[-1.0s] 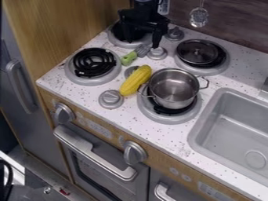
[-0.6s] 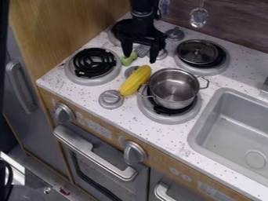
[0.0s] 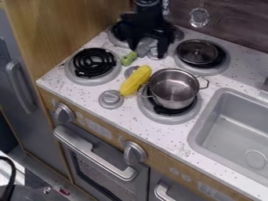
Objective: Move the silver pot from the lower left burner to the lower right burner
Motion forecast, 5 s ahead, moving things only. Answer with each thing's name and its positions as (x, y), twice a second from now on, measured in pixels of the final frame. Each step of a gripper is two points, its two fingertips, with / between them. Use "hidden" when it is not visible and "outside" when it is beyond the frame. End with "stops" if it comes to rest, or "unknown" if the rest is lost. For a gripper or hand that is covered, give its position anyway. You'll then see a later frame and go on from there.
silver pot: (174, 88) (174, 88) (173, 88) (171, 88) (168, 87) (164, 85) (163, 85) (163, 85) (163, 85) (167, 88) (157, 71)
black robot gripper: (133, 51)/(160, 58) (164, 77)/(190, 91) (172, 105)/(195, 120) (171, 99)/(190, 111) (171, 88)/(184, 95) (171, 77)/(179, 79) (168, 60)/(180, 65) (171, 73)/(195, 84) (166, 97)/(191, 109) (178, 101)/(188, 108) (175, 84)/(181, 87)

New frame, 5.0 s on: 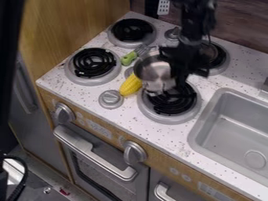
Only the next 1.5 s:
silver pot: (157, 71) (126, 45) (95, 52) (88, 56)
black robot gripper: (175, 84)/(181, 87) (147, 57)/(152, 59) (113, 60)/(117, 62) (104, 63)/(109, 65)

